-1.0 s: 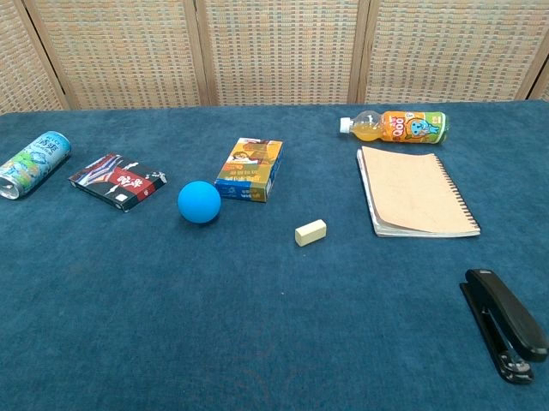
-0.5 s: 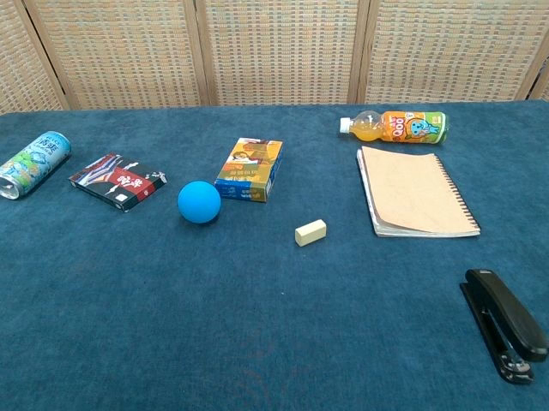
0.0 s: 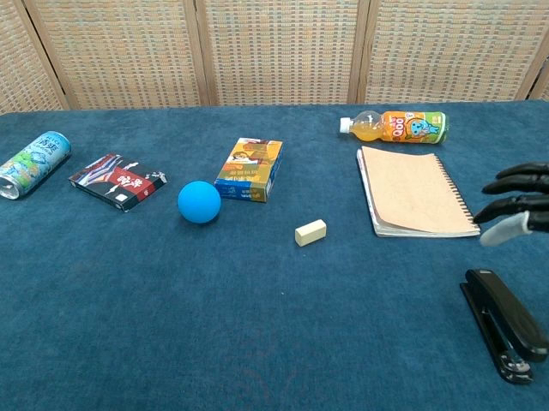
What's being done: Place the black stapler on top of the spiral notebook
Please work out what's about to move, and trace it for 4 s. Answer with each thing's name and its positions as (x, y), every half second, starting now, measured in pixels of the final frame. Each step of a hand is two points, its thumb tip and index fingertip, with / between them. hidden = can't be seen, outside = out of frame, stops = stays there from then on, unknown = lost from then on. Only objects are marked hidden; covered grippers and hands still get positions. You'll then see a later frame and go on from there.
black stapler: (504, 324) (504, 324) (483, 307) (455, 242) (412, 158) (408, 164) (413, 199) stops
five-fingered robot hand: (547, 278)/(482, 241) (544, 333)/(434, 301) (505, 313)/(467, 312) (474, 252)/(439, 249) (418, 164)/(394, 160) (411, 168)/(387, 164) (436, 193)/(389, 177) (460, 161)/(393, 125) (517, 132)/(464, 85)

